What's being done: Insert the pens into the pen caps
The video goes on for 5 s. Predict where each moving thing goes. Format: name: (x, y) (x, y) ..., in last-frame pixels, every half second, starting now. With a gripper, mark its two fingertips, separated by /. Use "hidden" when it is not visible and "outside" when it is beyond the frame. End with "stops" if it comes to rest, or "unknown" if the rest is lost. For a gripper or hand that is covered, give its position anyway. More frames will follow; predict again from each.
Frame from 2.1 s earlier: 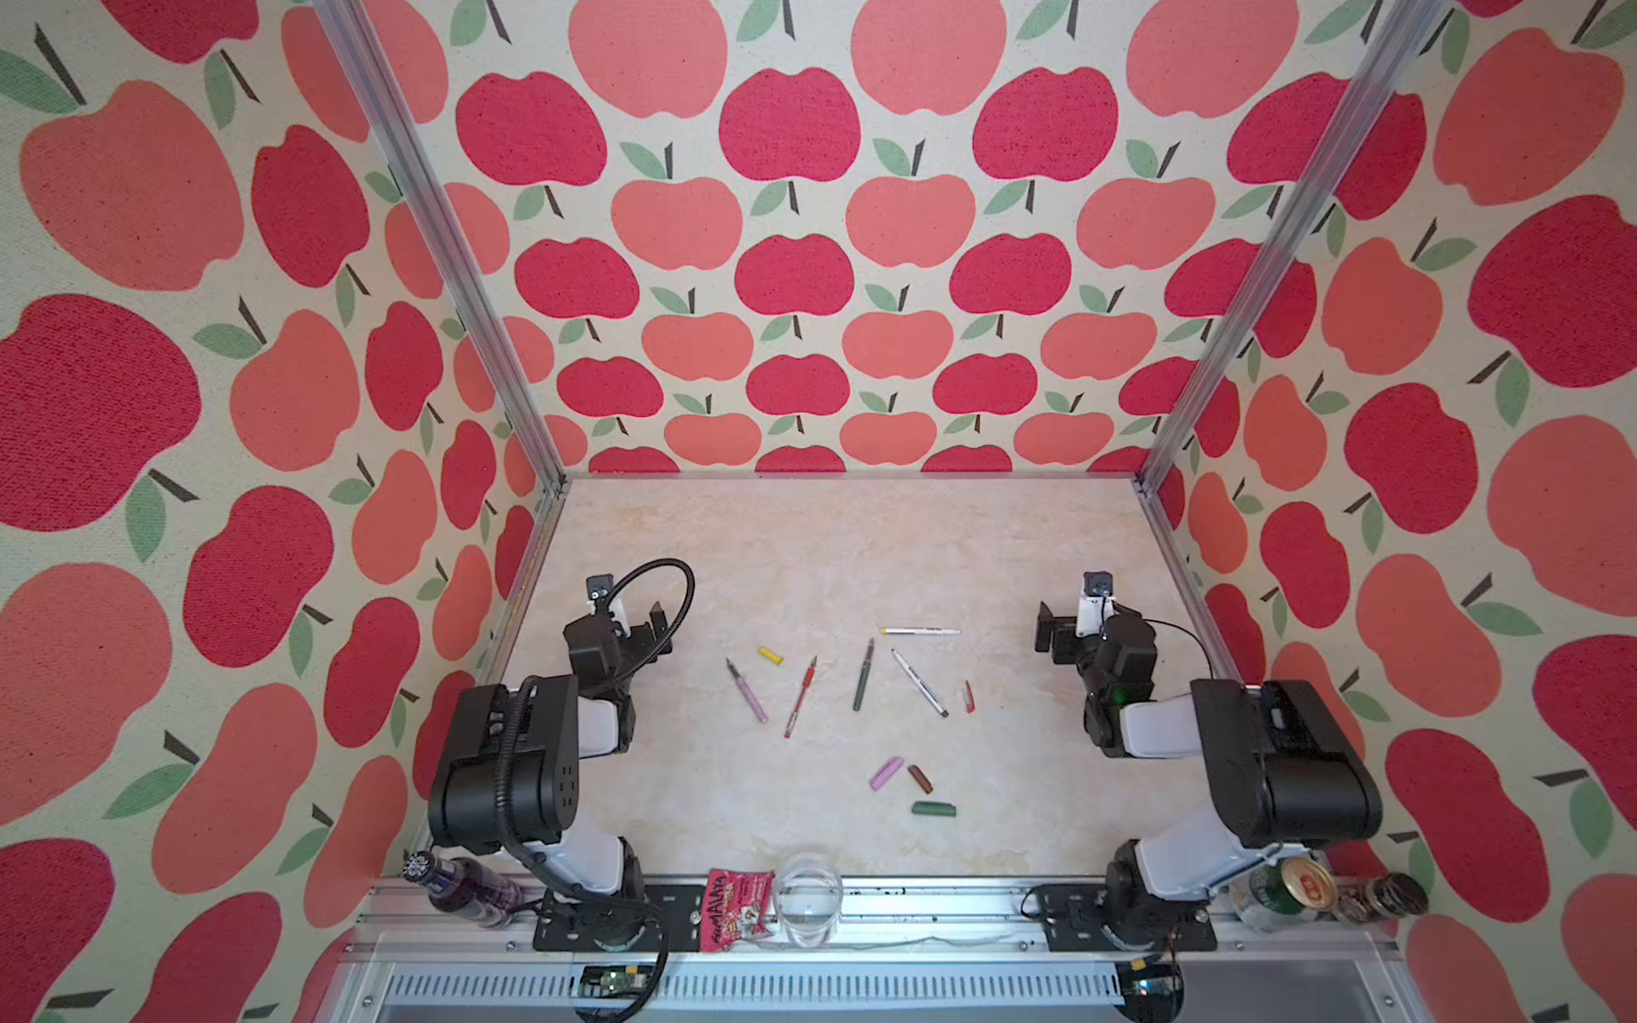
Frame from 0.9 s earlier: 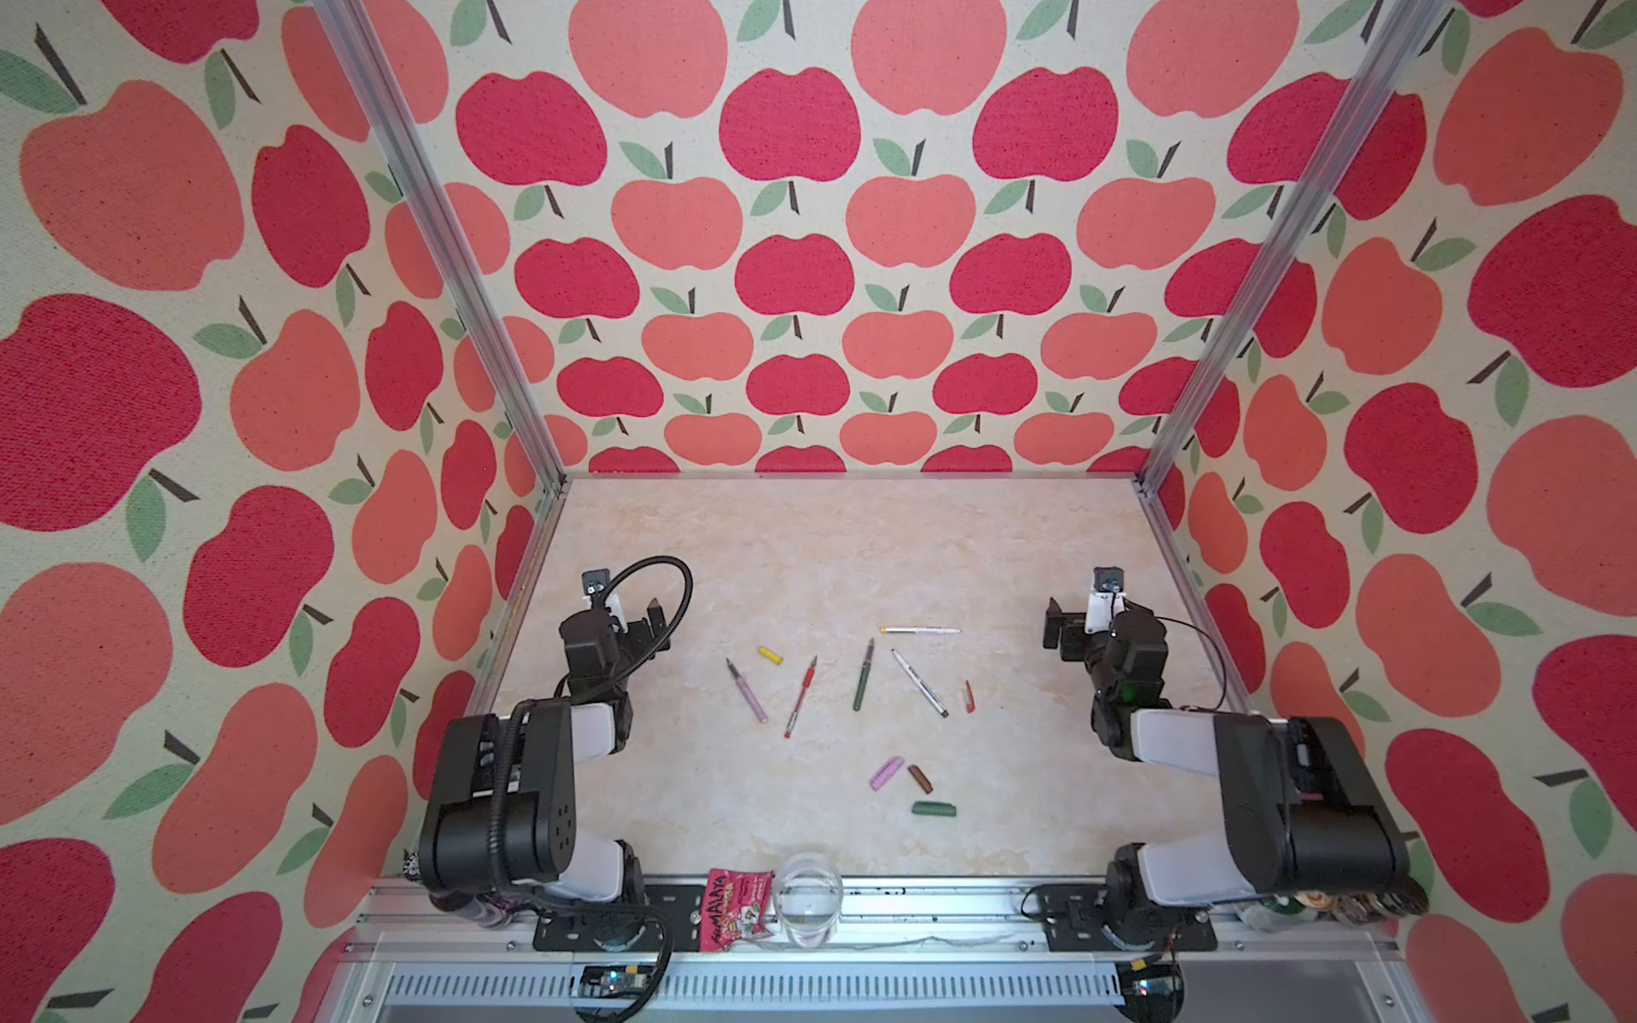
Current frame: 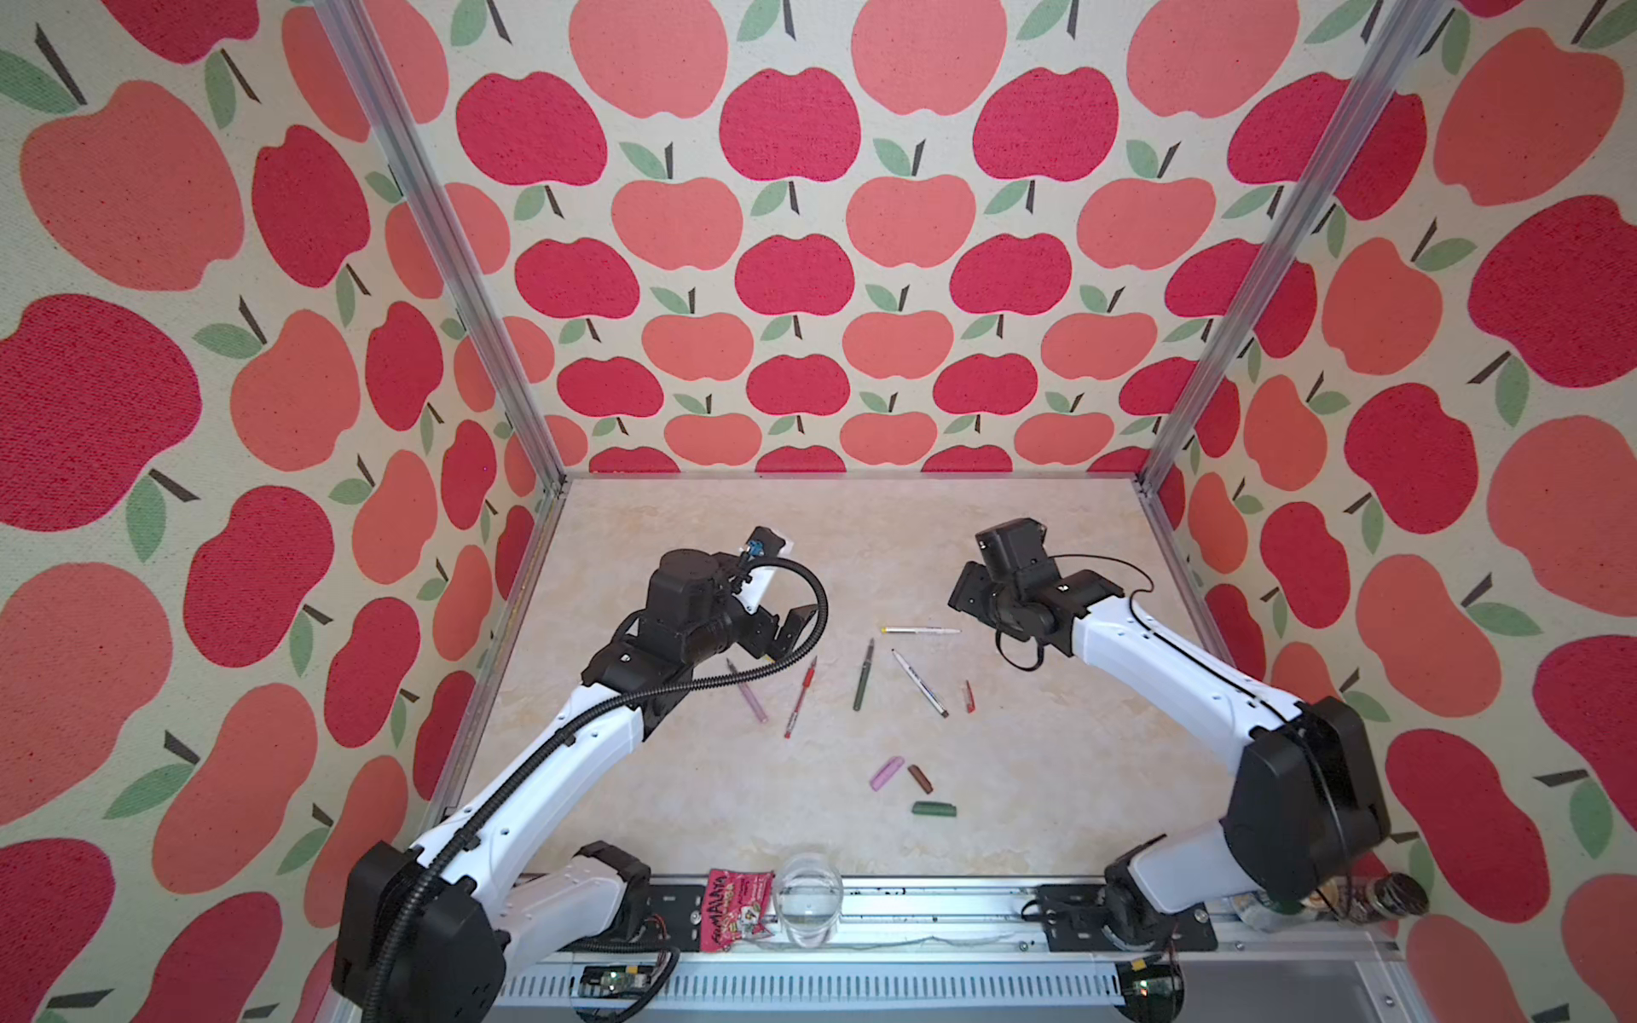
white pen with yellow end: (918, 632) (918, 632) (918, 632) (918, 632) (921, 629) (904, 610) (887, 592) (868, 569) (848, 562) stops
robot's left gripper: (761, 566)/(814, 608) (775, 579)/(824, 630) (773, 579)/(822, 630) (767, 576)/(818, 627) (768, 576)/(819, 628) (773, 581)/(825, 627) (769, 587)/(818, 607) (806, 598)/(833, 595) (841, 596)/(862, 595) (849, 587)/(863, 586) (852, 585)/(859, 584)
robot's right gripper: (959, 588)/(1000, 608) (914, 602)/(944, 620) (910, 621)/(932, 635) (911, 624)/(923, 630) (912, 620)/(917, 623) (893, 607)/(897, 610) (884, 597)/(888, 599) (866, 562)/(870, 563) (844, 560)/(847, 561) stops

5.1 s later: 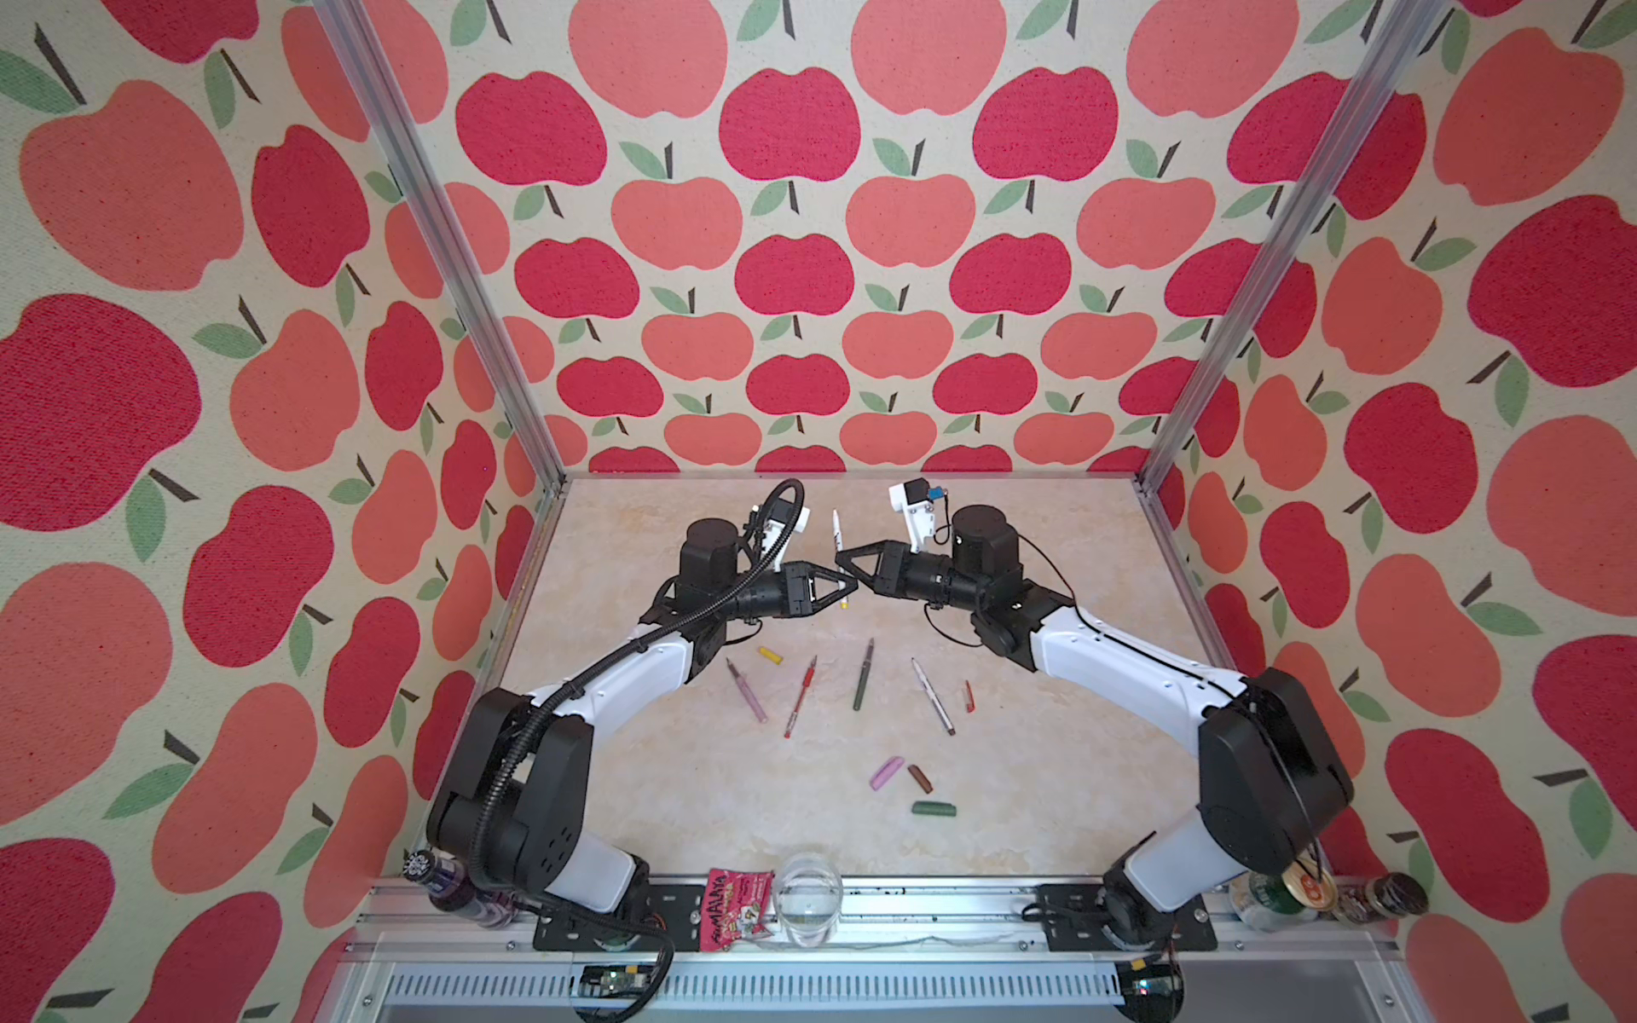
white pen with yellow end: (839, 558) (823, 564) (757, 592) (725, 658) stops
robot's left gripper: (852, 585)/(857, 584) (841, 587)/(844, 587) (760, 617)/(765, 617) (734, 692)/(739, 691) stops
robot's right gripper: (838, 557)/(840, 558) (834, 557)/(845, 559) (837, 564)/(860, 562) (774, 650)/(802, 629) (761, 661)/(782, 640) (763, 650)/(772, 640) (766, 651)/(781, 636) (783, 661)/(802, 642) (790, 636)/(813, 618) (784, 624)/(812, 608) (760, 630)/(791, 616)

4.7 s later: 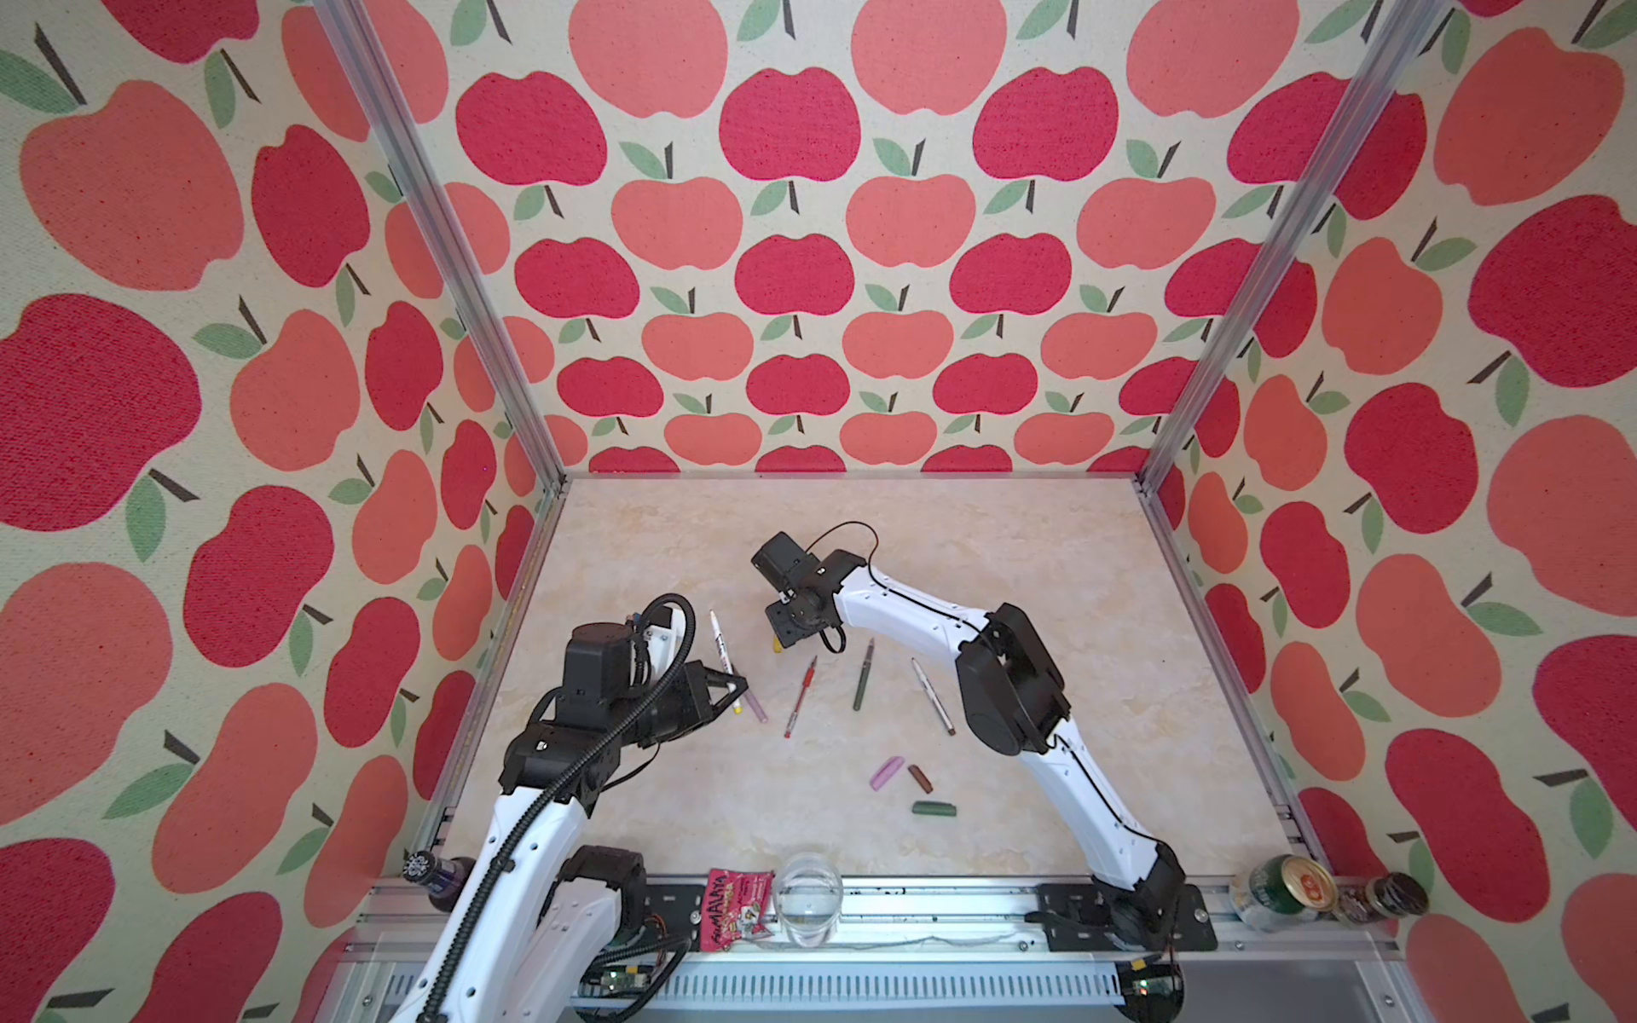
white pen with yellow end: (726, 662) (721, 673) (727, 675) (733, 678) (739, 680) (760, 674) (759, 667) (728, 671) (699, 692) (685, 715) (680, 734)
yellow pen cap: (780, 642) hidden hidden hidden hidden hidden (800, 795) (798, 821) stops
robot's left gripper: (740, 687)/(744, 685) (738, 699)/(742, 696) (740, 700)/(744, 697) (741, 701)/(746, 698) (752, 705)/(756, 702) (781, 701)/(786, 700) (768, 686)/(772, 685) (747, 683)/(751, 681) (723, 712)/(728, 710) (698, 751)/(703, 749) (702, 758)/(706, 756)
robot's right gripper: (782, 628)/(812, 613) (761, 630)/(790, 618) (768, 637)/(784, 630) (775, 636)/(782, 634) (784, 634)/(790, 632) (812, 592)/(815, 592) (816, 605)/(833, 601) (811, 653)/(836, 637) (818, 693)/(855, 693) (791, 778)/(829, 782) (781, 798)/(819, 806)

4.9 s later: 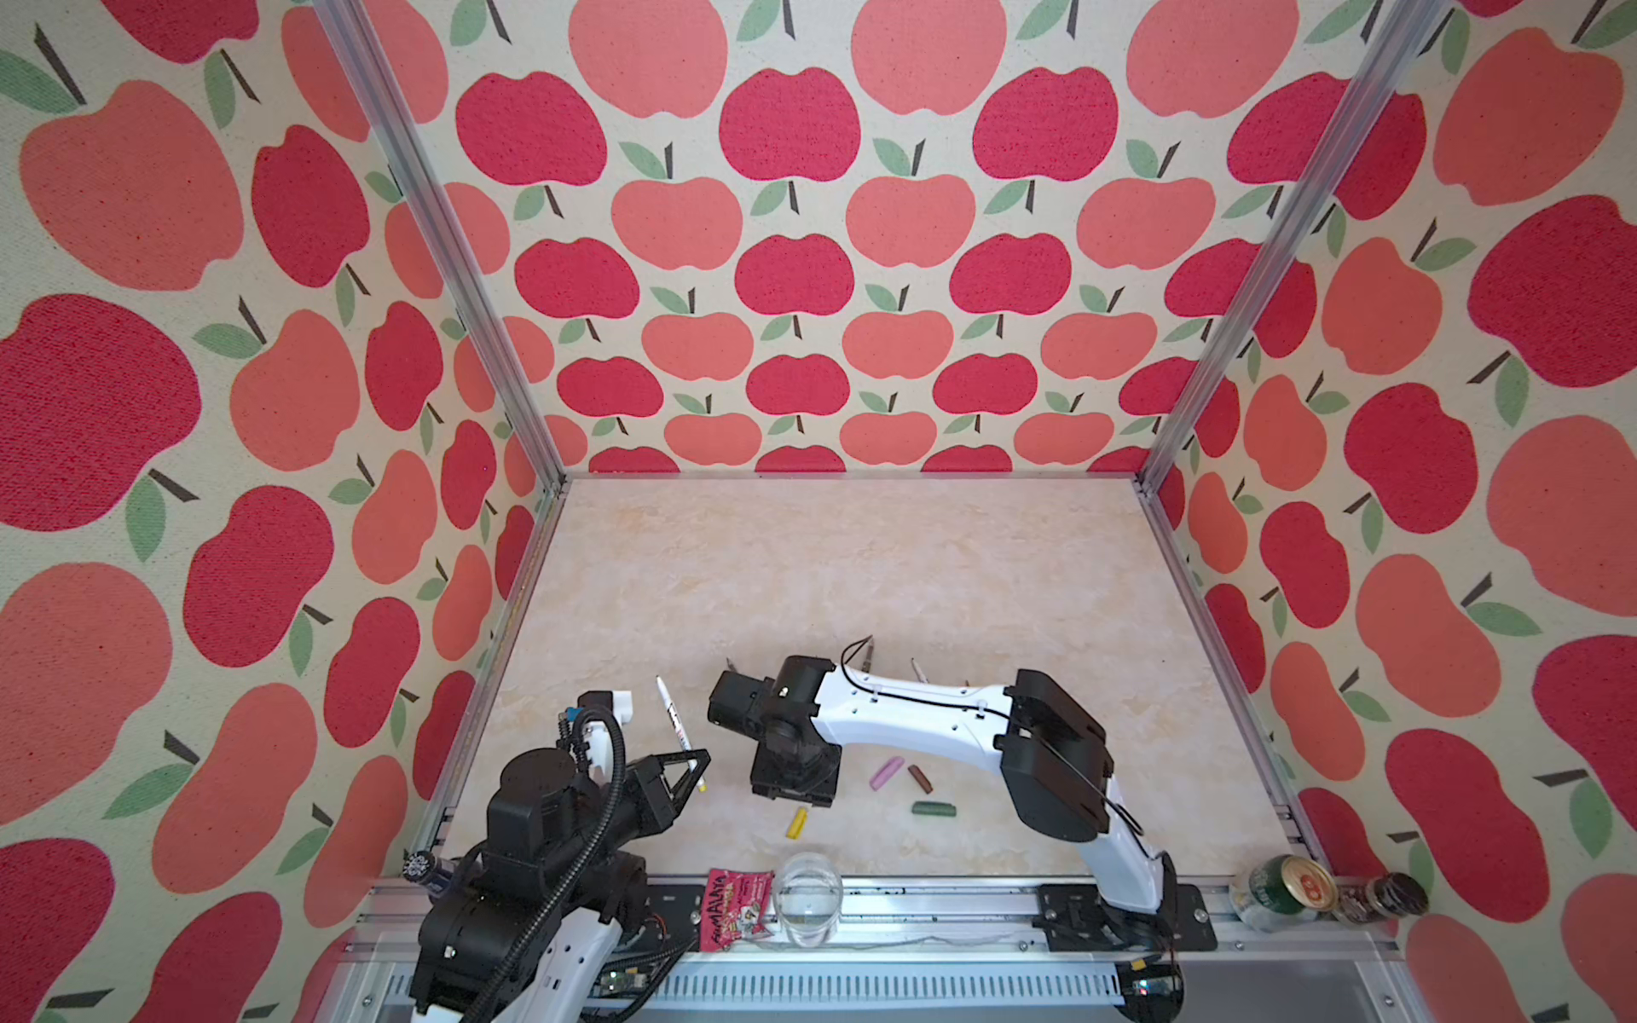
yellow pen cap: (798, 821) (798, 821) (798, 821) (798, 821) (798, 821) (798, 821) (798, 821) (798, 821) (798, 821) (798, 818) (805, 776)
robot's right gripper: (777, 794)/(815, 802) (791, 816)/(829, 825) (783, 823)/(809, 831) (793, 817)/(806, 821) (830, 768)/(840, 771) (822, 753)/(852, 761) (796, 802)/(830, 811) (784, 821)/(818, 834) (786, 824)/(808, 834) (793, 822)/(802, 826) (803, 775)/(810, 779)

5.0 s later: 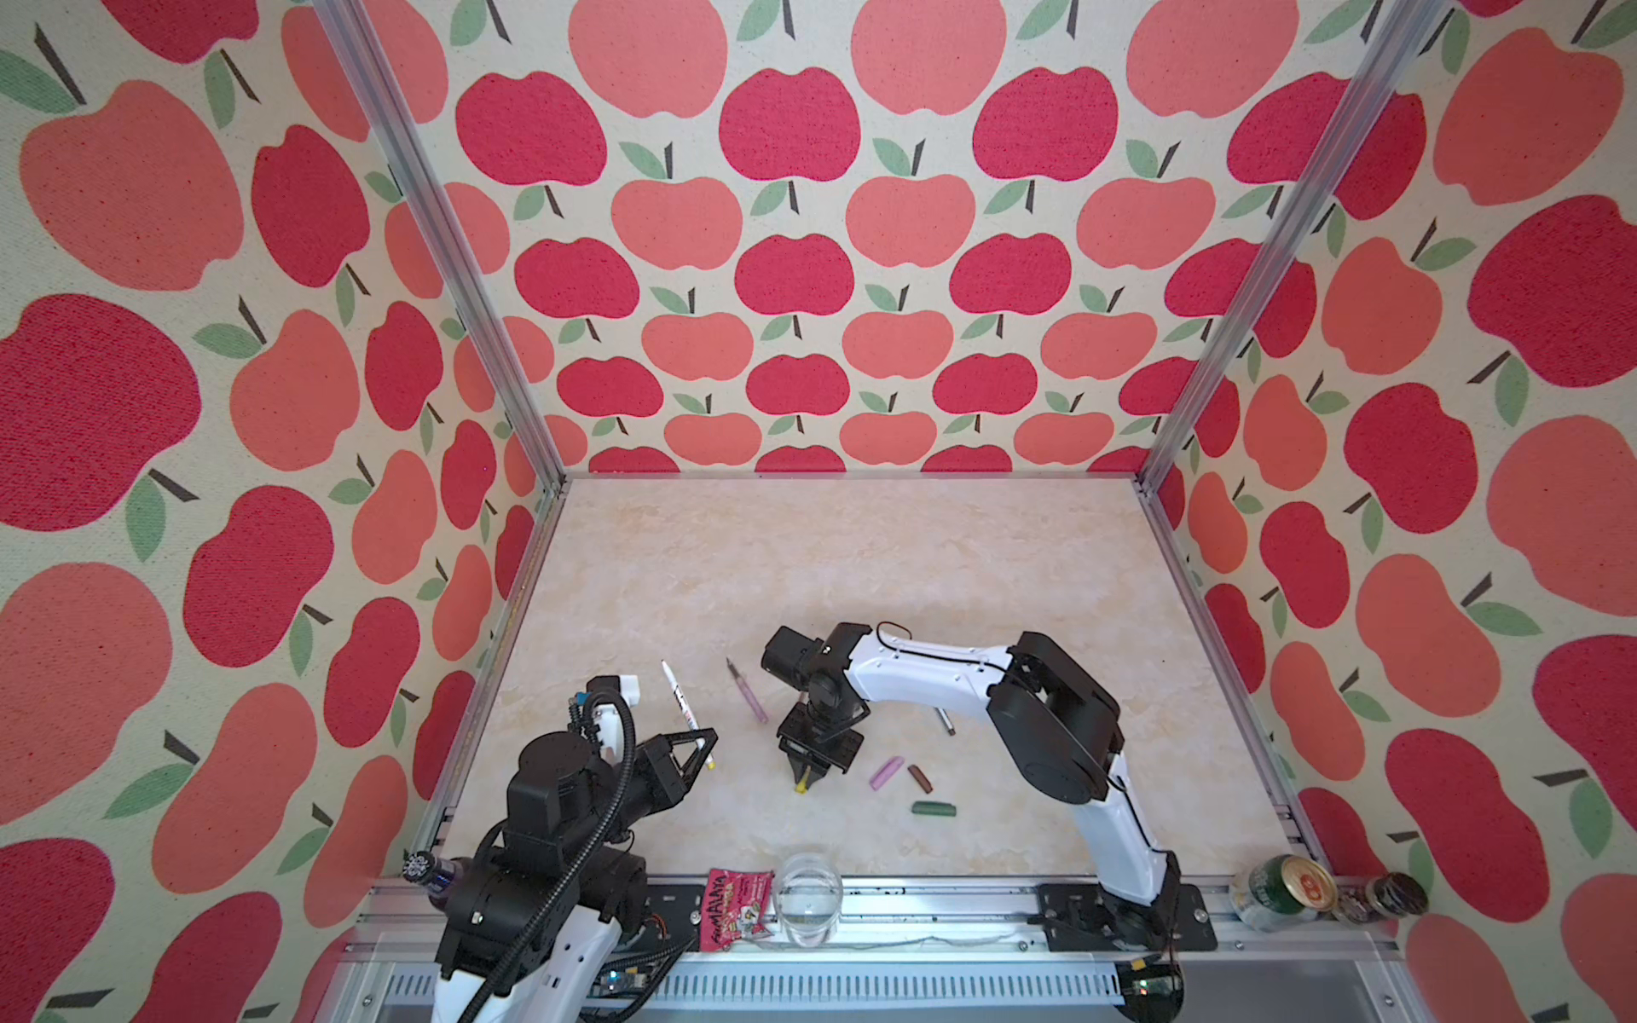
white pen with yellow end: (688, 714) (723, 704) (758, 695) (793, 685) (794, 692) stops
yellow pen cap: (803, 777) (834, 753) (865, 728) (895, 703) hidden hidden hidden hidden hidden hidden hidden
robot's left gripper: (709, 737)/(714, 735) (724, 726)/(728, 723) (768, 719)/(773, 717) (802, 712)/(807, 712) (796, 729)/(802, 729) stops
robot's right gripper: (801, 779)/(808, 784) (852, 723)/(860, 729) (898, 692)/(912, 703) (894, 654)/(924, 662) (893, 697)/(915, 669) (897, 722)/(909, 689) (893, 712)/(901, 687) (895, 704)/(898, 695) (893, 710)/(900, 697) (887, 706)/(891, 699) (880, 697)/(884, 692)

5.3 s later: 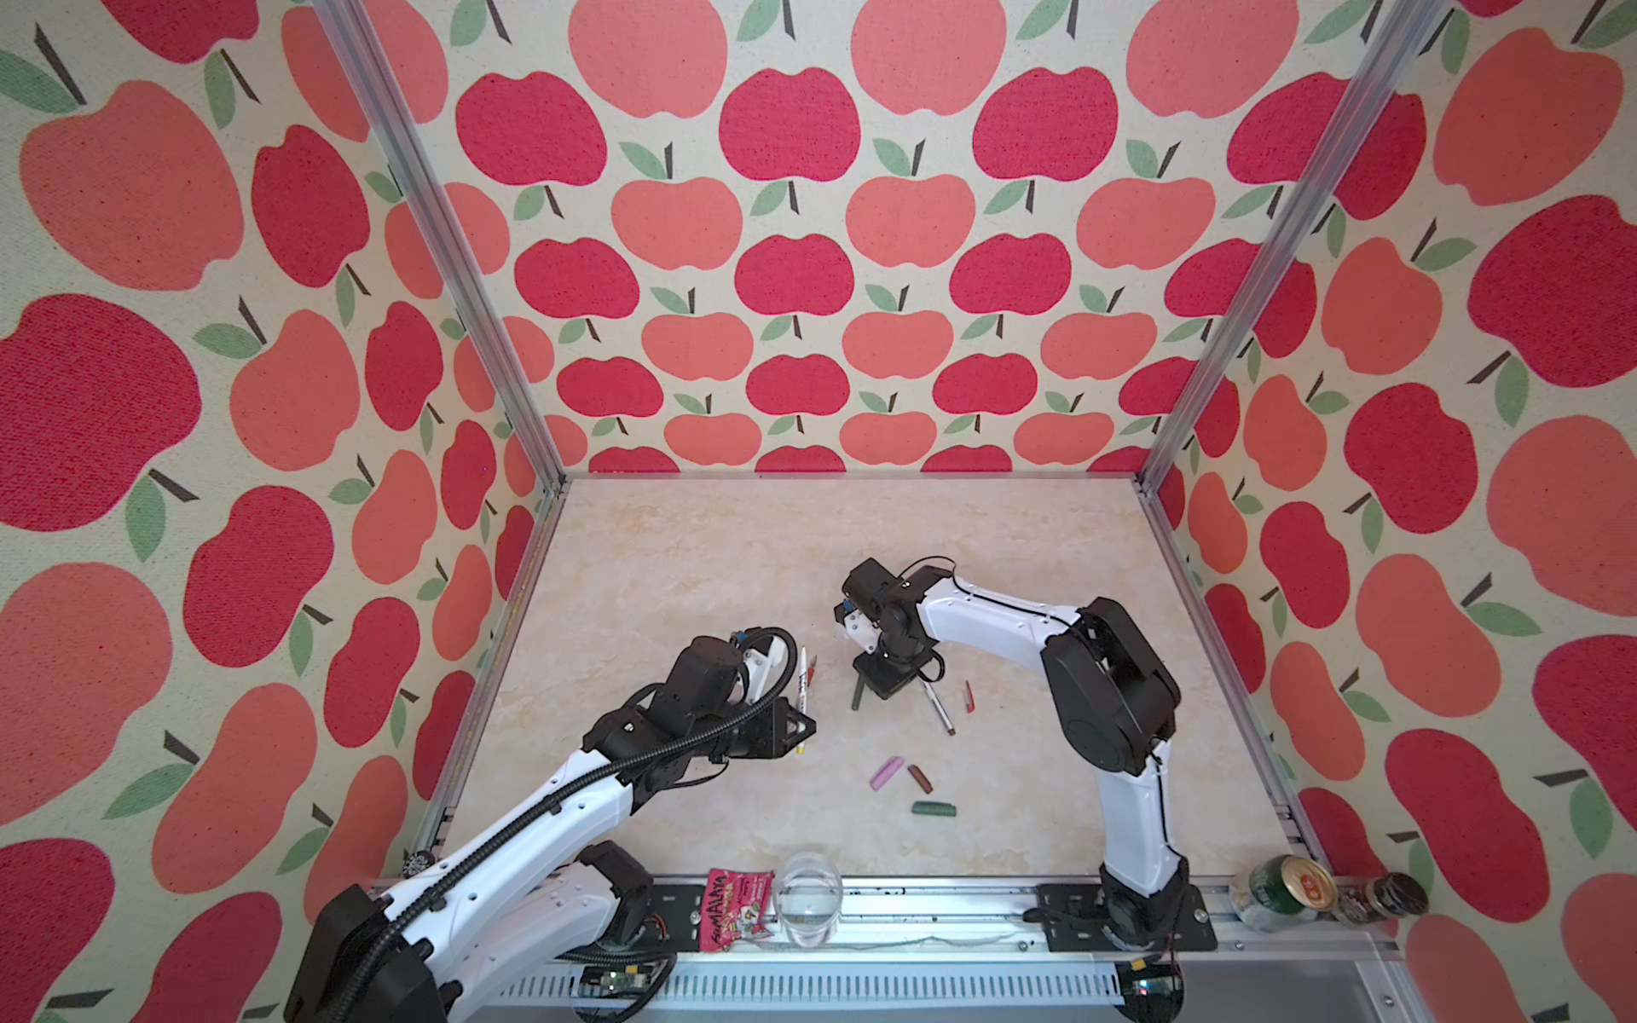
white pen with yellow end: (803, 698) (813, 698) (838, 694) (858, 684) (872, 673) stops
robot's left gripper: (808, 728)/(813, 728) (816, 730)/(822, 730) (838, 729)/(843, 729) (864, 718)/(869, 718) (875, 708)/(880, 708) stops
robot's right gripper: (878, 691)/(883, 687) (885, 680)/(891, 679) (898, 657)/(904, 657) (883, 618)/(889, 619) stops

